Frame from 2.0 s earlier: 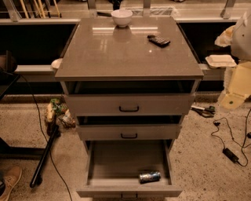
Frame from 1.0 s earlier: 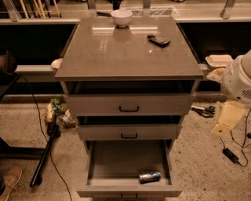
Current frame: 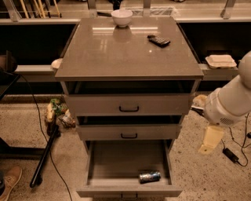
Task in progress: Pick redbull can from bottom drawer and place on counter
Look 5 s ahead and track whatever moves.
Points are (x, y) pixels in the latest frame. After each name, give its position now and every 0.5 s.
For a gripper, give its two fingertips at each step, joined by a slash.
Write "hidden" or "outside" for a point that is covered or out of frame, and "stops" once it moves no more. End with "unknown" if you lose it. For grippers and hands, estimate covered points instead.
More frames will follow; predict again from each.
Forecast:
robot gripper with yellow fingers: (194, 100)/(200, 152) (182, 117)/(189, 164) (175, 126)/(181, 170) (168, 133)/(173, 177) (160, 144)/(164, 185) (152, 154)/(155, 193) (149, 159)/(151, 197) (150, 159)/(151, 195) (151, 159)/(152, 193) (149, 156)/(151, 188) (150, 150)/(151, 180)

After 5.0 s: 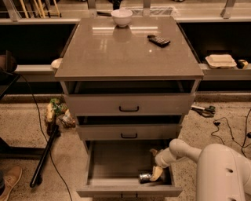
silver and blue Red Bull can: (150, 177) (150, 177) (150, 177) (150, 177) (150, 177) (150, 176) (149, 175) (150, 174) (152, 169) (155, 163) (157, 159)
robot gripper with yellow fingers: (150, 150)/(151, 180) (149, 151)/(151, 181) (148, 153)/(151, 183) (149, 156)/(153, 184) (150, 157)/(154, 185) (150, 160)/(153, 183) (149, 166)/(150, 179) (151, 166)/(151, 179) (154, 162)/(155, 175) (158, 156)/(159, 169) (160, 152)/(162, 165)

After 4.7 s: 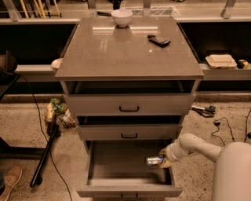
silver and blue Red Bull can: (156, 161) (157, 158) (159, 155) (159, 149) (159, 145) (158, 140) (158, 127) (157, 114) (157, 110) (156, 100) (155, 76)
robot gripper with yellow fingers: (159, 154)/(161, 167) (160, 151)/(162, 164) (161, 148)/(163, 161) (161, 142)/(164, 156) (161, 138)/(165, 152) (160, 133)/(164, 147) (159, 118)/(164, 133) (157, 105)/(164, 121) (156, 100)/(164, 116) (155, 90)/(162, 106) (154, 65)/(160, 83)

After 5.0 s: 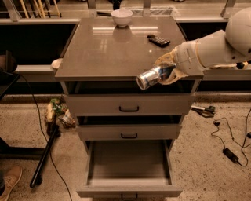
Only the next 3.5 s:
silver and blue Red Bull can: (155, 76) (148, 66) (140, 56) (139, 50) (140, 48) stops
robot gripper with yellow fingers: (154, 65)/(160, 83) (148, 55)/(154, 73) (142, 45)/(147, 64) (142, 41)/(145, 58) (144, 40)/(144, 58) (146, 42)/(144, 59) (146, 42)/(143, 58) (146, 42)/(142, 58)

